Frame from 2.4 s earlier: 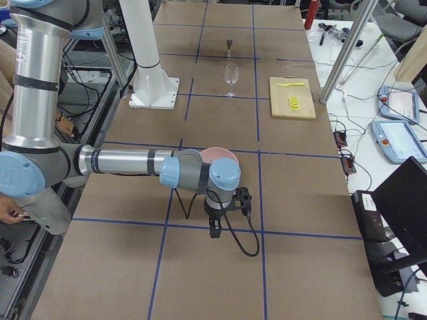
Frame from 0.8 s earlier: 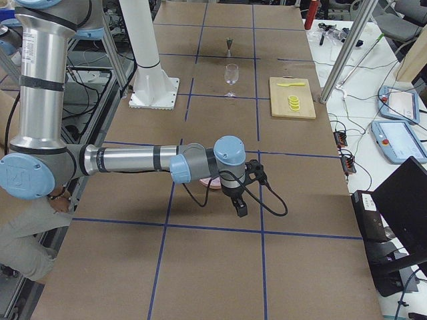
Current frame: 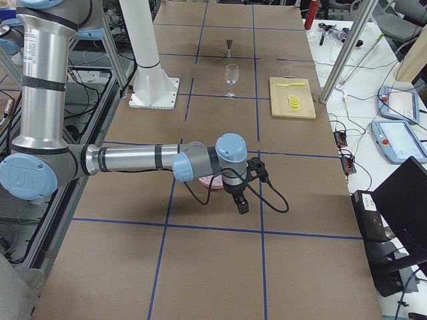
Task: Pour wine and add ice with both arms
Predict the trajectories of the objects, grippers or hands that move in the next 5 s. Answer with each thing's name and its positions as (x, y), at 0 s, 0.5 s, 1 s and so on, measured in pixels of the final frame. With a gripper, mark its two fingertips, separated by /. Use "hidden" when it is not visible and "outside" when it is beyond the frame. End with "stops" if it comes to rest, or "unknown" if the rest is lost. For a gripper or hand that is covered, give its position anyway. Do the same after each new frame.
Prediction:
robot's left gripper: (252, 3)/(245, 8) (244, 14)/(239, 19) (237, 25)/(233, 31) (231, 35)/(229, 42) (229, 41)/(226, 49) (229, 45)/(227, 52) (230, 47)/(228, 52) stops

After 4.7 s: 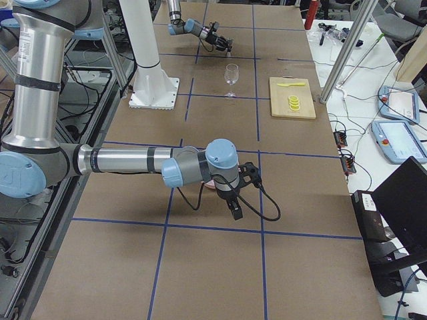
steel jigger: (229, 47) (229, 45) (230, 43) (230, 44) (230, 47) (230, 51) (231, 53) (234, 53) (236, 54) (237, 52) (238, 50)
robot's left gripper: (230, 50)/(229, 53) (230, 50)/(230, 51) (231, 46)/(231, 48) (232, 45)/(231, 47) (231, 49)/(229, 50) (232, 55)/(230, 58) (233, 60)/(232, 63) (237, 60)/(235, 63) (240, 58)/(238, 61) (241, 54)/(240, 57) (242, 50)/(241, 54)
robot's right gripper: (227, 196)/(236, 216) (227, 196)/(237, 216) (227, 196)/(237, 216) (228, 196)/(237, 217) (226, 199)/(234, 220) (222, 202)/(230, 224) (221, 204)/(229, 225) (219, 205)/(227, 227) (218, 206)/(225, 228) stops

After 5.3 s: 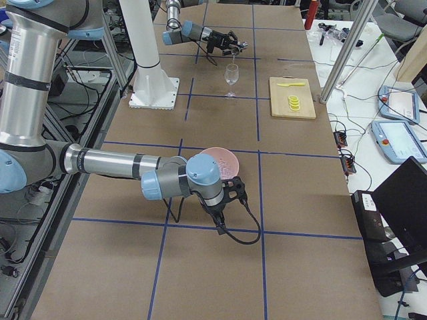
steel jigger: (239, 49) (238, 46) (238, 44) (238, 42) (238, 40) (237, 41) (235, 44) stops
robot's left gripper: (243, 49)/(241, 53) (243, 47)/(242, 50) (244, 44)/(243, 47) (241, 43)/(240, 46) (242, 40)/(241, 43) (240, 48)/(239, 52) (237, 50)/(236, 52) (235, 48)/(234, 50) stops

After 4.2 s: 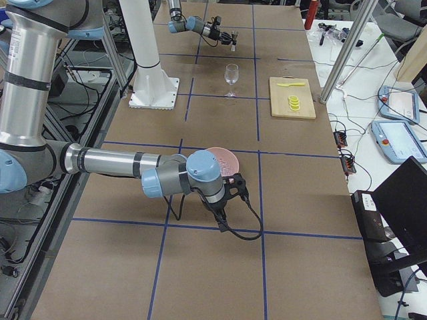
robot's left gripper: (235, 45)/(234, 46) (234, 46)/(234, 48) (233, 48)/(233, 50) (231, 50)/(231, 52) (230, 50)/(230, 53) (229, 46)/(229, 53) (232, 39)/(231, 45) (233, 33)/(232, 39) (245, 26)/(242, 33) (260, 9)/(254, 18) outside

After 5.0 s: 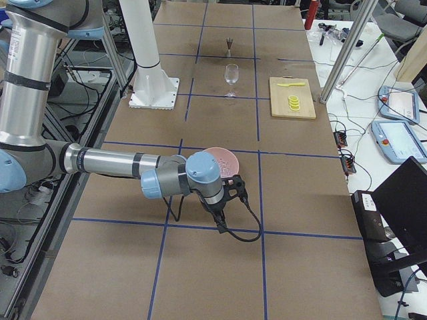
clear ice cube: hidden hidden hidden hidden (211, 169) (211, 169) (211, 169) (211, 169) (211, 169) (211, 169) (218, 144)
robot's right gripper: (216, 207)/(223, 229) (216, 207)/(223, 229) (218, 196)/(225, 218) (220, 169)/(225, 191) (222, 151)/(224, 171) (220, 149)/(220, 166) (216, 158)/(217, 169) (215, 163)/(215, 173) (214, 164)/(215, 173) (215, 165)/(215, 170) (217, 151)/(218, 155)

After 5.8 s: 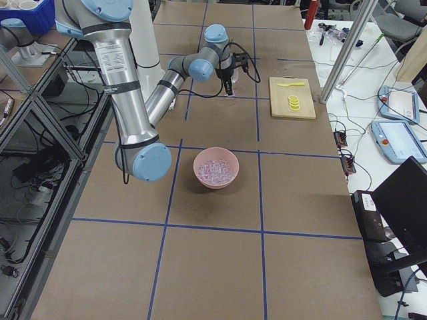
clear ice cube: (230, 95) (232, 71) (230, 67) (228, 66) (229, 66) (230, 67) (232, 68) (233, 69) (232, 74) (232, 78) (232, 81)
robot's right gripper: (230, 92)/(231, 96) (232, 68)/(232, 71) (230, 64)/(230, 67) (228, 62)/(229, 65) (231, 63)/(232, 66) (231, 64)/(232, 68) (230, 60)/(231, 70) (236, 61)/(238, 72) (248, 94)/(254, 106) (242, 149)/(250, 165) (223, 185)/(227, 205)

